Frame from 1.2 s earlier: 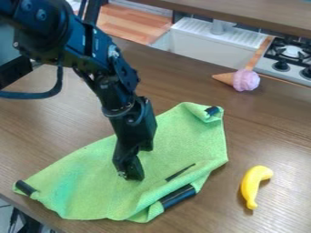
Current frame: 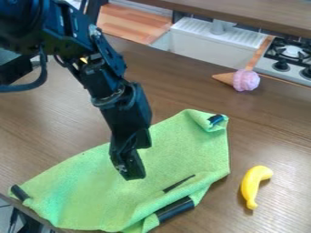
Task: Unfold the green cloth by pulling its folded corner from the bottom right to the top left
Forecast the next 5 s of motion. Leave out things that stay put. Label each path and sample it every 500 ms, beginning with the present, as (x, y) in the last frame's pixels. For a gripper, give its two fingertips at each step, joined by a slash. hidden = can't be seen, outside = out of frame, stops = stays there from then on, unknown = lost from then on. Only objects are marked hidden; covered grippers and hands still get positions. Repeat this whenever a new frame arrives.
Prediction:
green cloth: (134, 176) (134, 176) (134, 176) (134, 176) (134, 176) (135, 177) (136, 177) (137, 177) (134, 172) (130, 166) (124, 158)
black robot gripper: (128, 180)/(142, 176) (157, 187)/(172, 180) (176, 195)/(190, 187) (179, 199)/(193, 190) (181, 203)/(194, 194) (181, 203)/(192, 195) (176, 191)/(189, 182) (156, 164)/(170, 156) (135, 137)/(147, 130) (115, 112)/(125, 105) (96, 90)/(106, 83)

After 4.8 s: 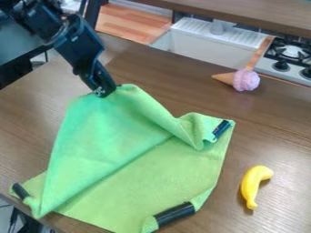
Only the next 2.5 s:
green cloth: (127, 162) (119, 152) (113, 146) (103, 144) (101, 147) (99, 152)
black robot gripper: (103, 97)/(113, 90) (87, 81)/(96, 75) (69, 78)/(77, 71) (65, 74)/(74, 68) (70, 75)/(79, 70) (70, 86)/(79, 82)

